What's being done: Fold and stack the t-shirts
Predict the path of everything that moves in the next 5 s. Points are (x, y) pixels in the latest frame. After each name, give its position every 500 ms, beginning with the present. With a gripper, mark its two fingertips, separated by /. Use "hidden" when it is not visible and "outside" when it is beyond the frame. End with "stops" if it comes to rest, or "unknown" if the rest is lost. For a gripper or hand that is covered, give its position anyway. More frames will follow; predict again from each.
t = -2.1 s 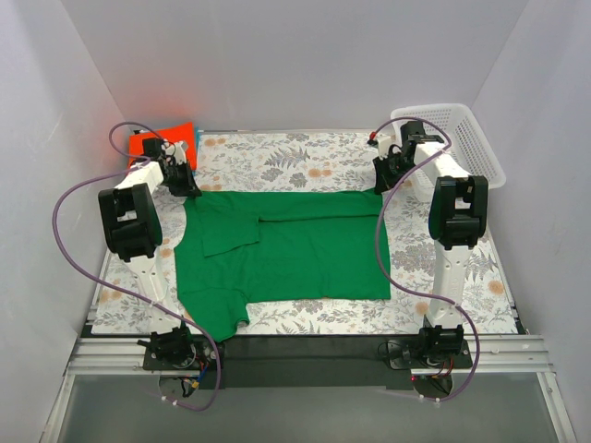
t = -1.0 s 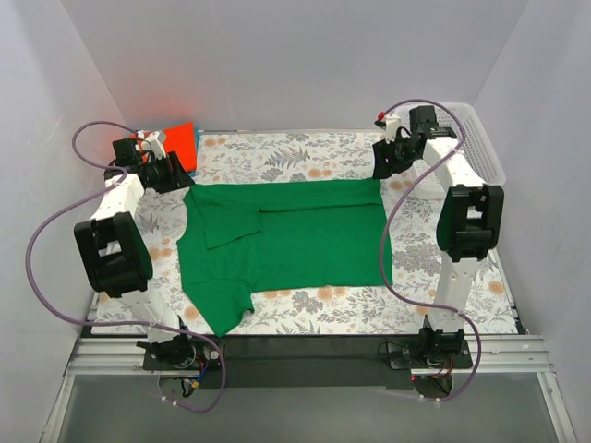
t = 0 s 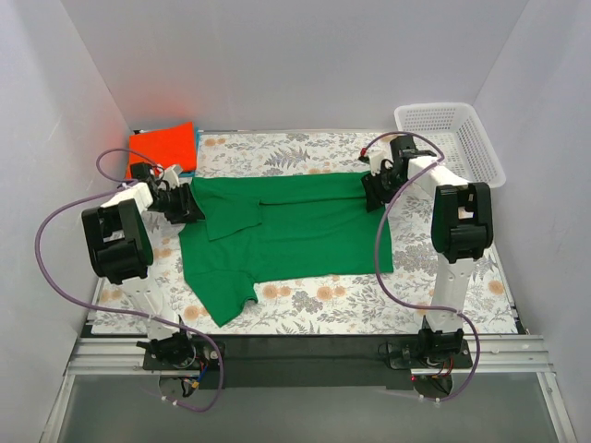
green t-shirt: (279, 232) (279, 232) (279, 232) (279, 232) (279, 232) (280, 233) (282, 229) (285, 218) stops
robot's left gripper: (203, 219)/(208, 211) (202, 247)/(212, 241) (202, 279)/(213, 277) (202, 293)/(213, 294) (208, 297)/(215, 300) (206, 299)/(206, 299) (206, 263)/(206, 263) (210, 234)/(210, 234) (213, 220)/(213, 220) (214, 215)/(214, 215) (183, 213)/(194, 209)
robot's right gripper: (367, 209)/(377, 203) (377, 242)/(384, 230) (381, 275)/(385, 263) (385, 266)/(385, 265) (385, 265)/(385, 265) (390, 266)/(390, 266) (392, 251)/(392, 251) (389, 225)/(389, 225) (386, 216)/(386, 216) (385, 216)/(385, 215) (390, 218)/(398, 209)

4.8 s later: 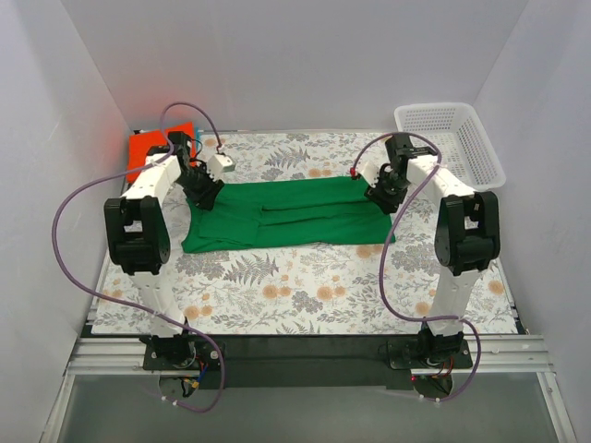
green t-shirt: (286, 214) (286, 214) (286, 214) (286, 214) (286, 214) (289, 210) (290, 220) (292, 225) stops
robot's left gripper: (209, 209)/(217, 210) (179, 234)/(191, 227) (187, 248)/(199, 239) (189, 252)/(201, 242) (194, 248)/(199, 245) (187, 229)/(187, 229) (192, 260)/(192, 260) (190, 264)/(195, 260) (194, 240)/(201, 232) (206, 252)/(214, 242) (212, 249)/(216, 244)
robot's right gripper: (385, 213)/(390, 202) (388, 231)/(397, 225) (386, 236)/(396, 233) (389, 235)/(389, 235) (389, 234)/(389, 234) (395, 232)/(395, 232) (399, 246)/(399, 246) (398, 253)/(404, 250) (370, 224)/(377, 219) (329, 237)/(334, 232) (335, 250)/(339, 246)

